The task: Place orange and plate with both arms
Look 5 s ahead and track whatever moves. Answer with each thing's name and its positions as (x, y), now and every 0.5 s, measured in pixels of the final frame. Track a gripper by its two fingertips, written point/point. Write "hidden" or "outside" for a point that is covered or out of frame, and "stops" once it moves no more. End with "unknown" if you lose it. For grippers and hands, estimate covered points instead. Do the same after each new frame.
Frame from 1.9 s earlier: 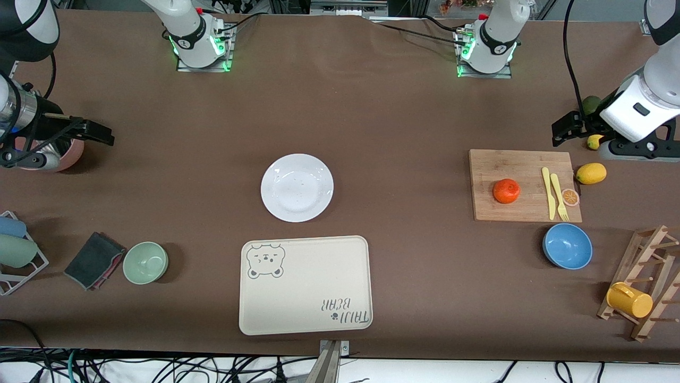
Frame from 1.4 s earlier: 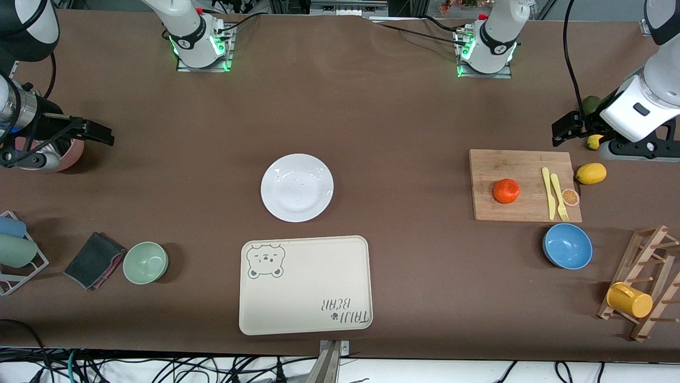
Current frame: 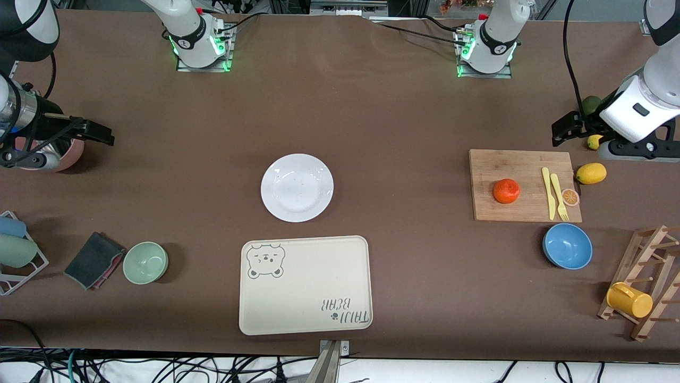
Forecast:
robot's left gripper: (555, 142)/(598, 144) (555, 142)/(598, 144) (555, 142)/(598, 144) (554, 141)/(597, 143) (543, 158)/(581, 159) (512, 192)/(545, 193) (499, 198)/(530, 201) (495, 201)/(524, 204) (492, 202)/(521, 205) (491, 195)/(519, 198) (490, 190)/(518, 193)

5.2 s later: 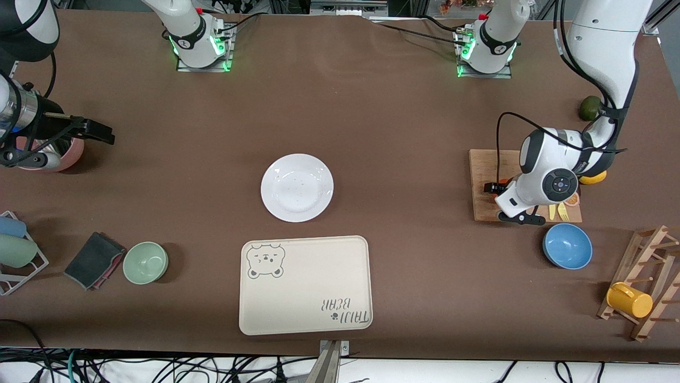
orange: (507, 191) (506, 190) (453, 188) (397, 187) (336, 189) (312, 188) (294, 195) (285, 200) stops
robot's left gripper: (490, 190)/(518, 193) (489, 192)/(513, 195) (450, 195)/(475, 195) (382, 192)/(405, 186) (321, 191)/(342, 184) (301, 189)/(321, 183) (299, 193)/(324, 184) (359, 198)/(388, 187) (426, 202)/(458, 195) (464, 207)/(497, 204) (492, 175)/(531, 173)
robot's right gripper: (72, 137)/(110, 140) (72, 137)/(110, 140) (72, 137)/(110, 140) (72, 137)/(110, 140) (72, 137)/(111, 140) (73, 137)/(111, 140) (115, 147)/(148, 148) (201, 174)/(223, 176) (241, 175)/(259, 174) (253, 178)/(265, 175) (261, 179)/(264, 178)

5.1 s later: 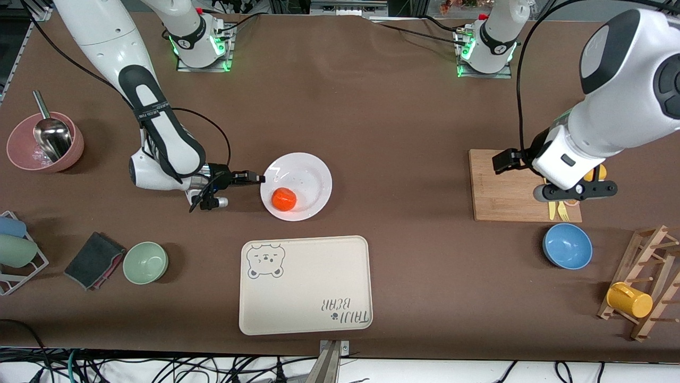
orange: (284, 199) (287, 202) (291, 206) (294, 210) (297, 212) (301, 214) (302, 221) (295, 256) (297, 270) stops
white plate: (296, 186) (299, 189) (301, 192) (304, 195) (300, 207) (294, 219) (288, 235) (277, 269) (279, 282) stops
robot's right gripper: (262, 179)/(264, 179) (264, 182)/(265, 181) (266, 186)/(267, 186) (268, 189)/(269, 189) (266, 195)/(266, 195) (259, 206)/(260, 206) (251, 222)/(251, 222) (243, 253)/(243, 253) (247, 264)/(248, 264) (245, 265)/(247, 266) (232, 274)/(236, 275)

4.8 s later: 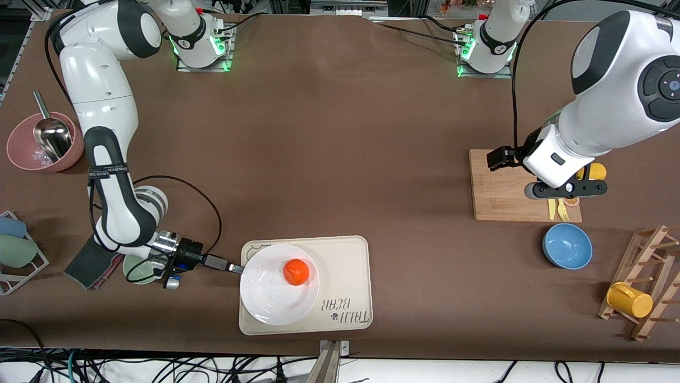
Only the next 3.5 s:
robot's right gripper: (239, 269)/(242, 270) (216, 276)/(225, 273) (179, 255)/(200, 246) (154, 226)/(183, 216) (118, 188)/(153, 180) (99, 157)/(136, 151) (64, 135)/(105, 132) (75, 131)/(115, 133)

